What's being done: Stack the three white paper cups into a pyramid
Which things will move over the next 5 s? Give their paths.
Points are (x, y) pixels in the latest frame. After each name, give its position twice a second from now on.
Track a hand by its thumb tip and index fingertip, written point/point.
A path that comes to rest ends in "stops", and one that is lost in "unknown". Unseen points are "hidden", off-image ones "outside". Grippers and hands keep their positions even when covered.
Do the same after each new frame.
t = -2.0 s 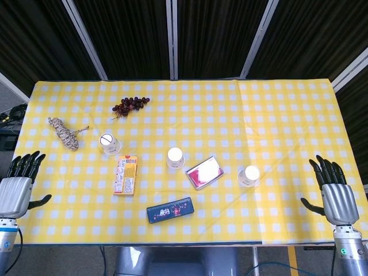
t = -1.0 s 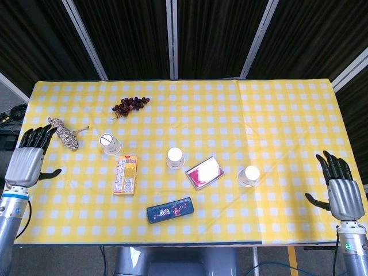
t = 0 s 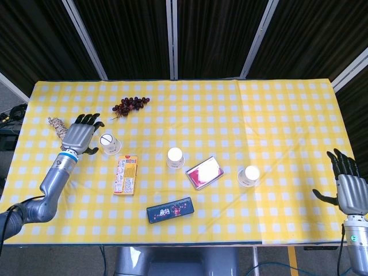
white paper cup with black line: (110, 144) (110, 144) (112, 142) (122, 142) (145, 150) (158, 157) (163, 160) stops
left robot hand: (98, 149)/(104, 125) (102, 149)/(109, 129) (105, 147)/(111, 131) (116, 147)/(122, 131) (139, 154)/(146, 138) (152, 160)/(160, 145) (154, 166)/(164, 141) (136, 166)/(144, 131) (89, 174)/(87, 136) (74, 180)/(69, 138) (75, 180)/(71, 138)
right robot hand: (313, 190)/(327, 152) (314, 190)/(329, 151) (315, 190)/(330, 151) (316, 189)/(332, 151) (317, 189)/(334, 151) (318, 189)/(336, 151) (318, 189)/(336, 151) (315, 189)/(331, 151) (291, 185)/(299, 149) (245, 180)/(240, 150) (244, 183)/(239, 157)

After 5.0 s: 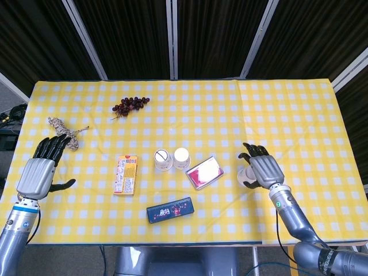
white paper cup: (248, 176) (248, 176) (247, 172) (233, 160) (195, 152) (174, 152) (172, 154) stops
left robot hand: (75, 180)/(71, 138) (76, 181)/(72, 139) (75, 180)/(72, 138) (73, 178)/(67, 136) (68, 176)/(61, 133) (65, 175)/(57, 132) (65, 175)/(57, 132) (64, 174)/(56, 131) (65, 175)/(57, 132) (64, 176)/(57, 133) (61, 181)/(54, 138)
right robot hand: (244, 183)/(239, 157) (251, 181)/(247, 159) (250, 177)/(248, 160) (238, 167)/(234, 149) (201, 159)/(195, 140) (179, 159)/(173, 140) (177, 160)/(171, 143) (175, 161)/(169, 144) (175, 162)/(166, 137) (217, 156)/(213, 123) (271, 168)/(276, 133)

